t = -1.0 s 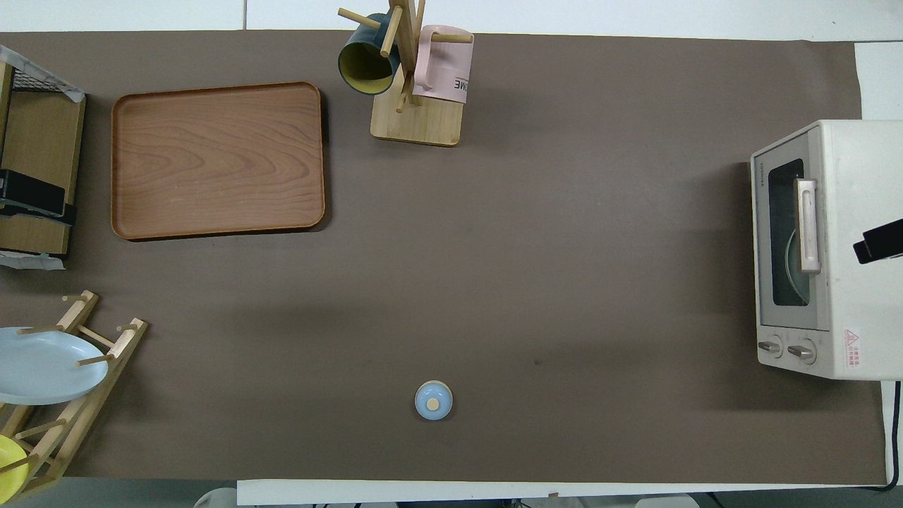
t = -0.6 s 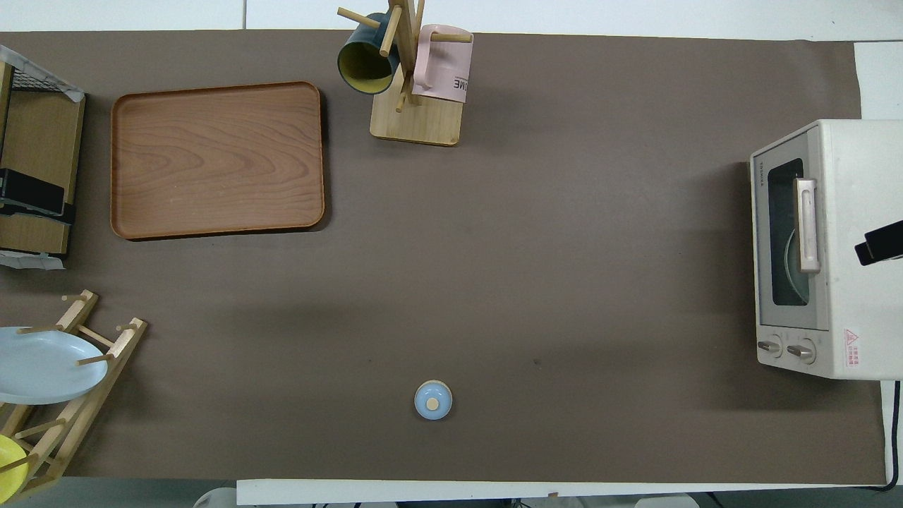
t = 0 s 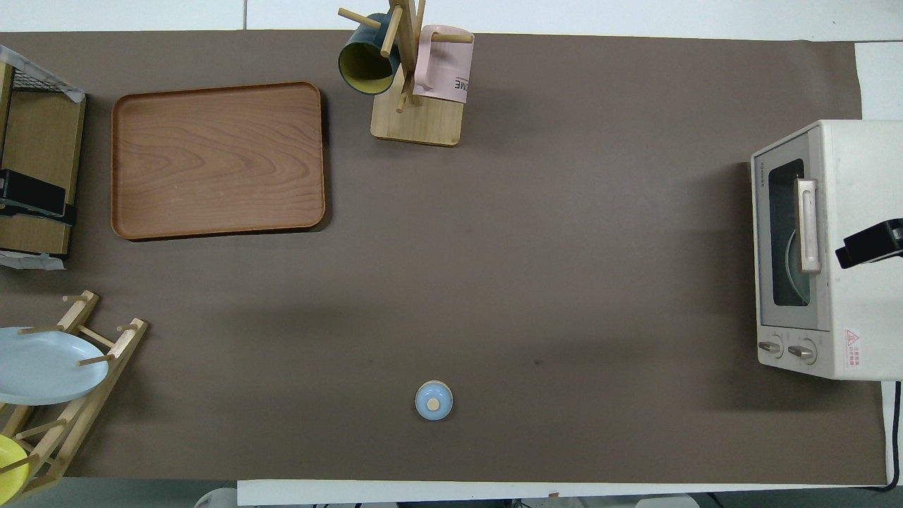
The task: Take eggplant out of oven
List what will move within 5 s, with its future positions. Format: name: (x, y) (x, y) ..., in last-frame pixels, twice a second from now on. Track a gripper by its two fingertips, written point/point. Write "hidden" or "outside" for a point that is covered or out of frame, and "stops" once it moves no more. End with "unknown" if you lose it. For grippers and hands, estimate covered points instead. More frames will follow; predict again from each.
toaster oven door: (790, 230) (790, 230) (790, 230) (790, 230) (762, 230) (716, 239) stops
pale green plate: (804, 262) (804, 262) (804, 262) (804, 262) hidden (804, 262) (804, 262) hidden hidden hidden (581, 250)
robot's left gripper: (65, 215)/outside (65, 215)/outside (65, 215)/outside (65, 215)/outside (65, 215)/outside (65, 215)/outside (65, 215)/outside (65, 215)/outside (65, 215)/outside (35, 215)/outside (21, 219)/outside
robot's right gripper: outside/(846, 253) (803, 238)/(799, 239) (820, 242)/(819, 243) (813, 240)/(812, 240) (774, 239)/(773, 240) (658, 240)/(657, 240) (678, 223)/(645, 227) (731, 252)/(697, 253) (732, 256)/(715, 259) (708, 253)/(706, 254) (547, 256)/(545, 257)

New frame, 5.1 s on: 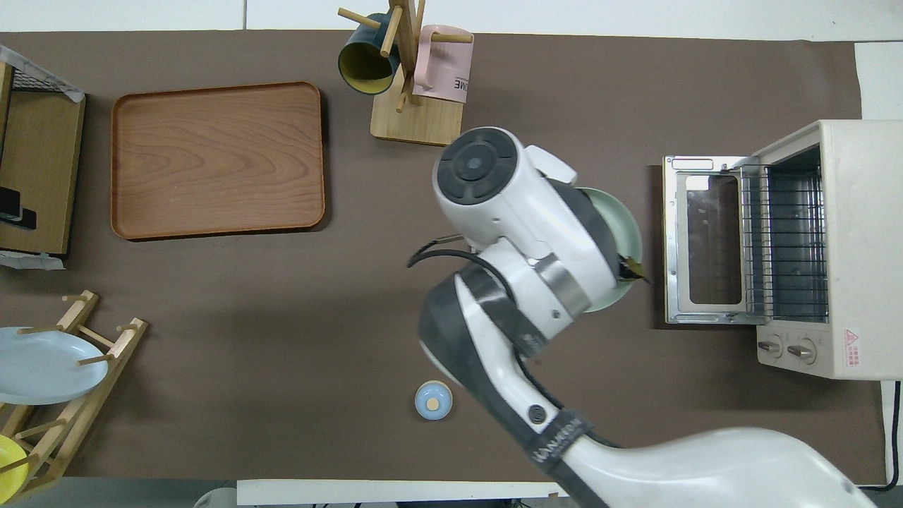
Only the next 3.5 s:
toaster oven door: (714, 240) (714, 240) (714, 240) (714, 240) (714, 240) (727, 237) (776, 231) (790, 230)
pale green plate: (581, 250) (463, 281) (439, 289) stops
dark purple eggplant: (605, 237) (483, 276) (457, 286) (457, 286) (450, 282) (298, 205) (220, 163) (230, 152)
robot's left gripper: (25, 220)/outside (89, 227)/(21, 238) (236, 212)/(178, 229) (445, 247)/(398, 266) (451, 263)/(431, 273) (287, 175)/(264, 183) (213, 131)/(180, 140) (141, 171)/(75, 182)
robot's right gripper: (526, 258)/(524, 258) (391, 286)/(387, 285) (494, 203)/(455, 204) (634, 234)/(628, 234) (658, 251)/(652, 253) (674, 244)/(668, 246) (808, 225)/(791, 231) outside/(884, 228)

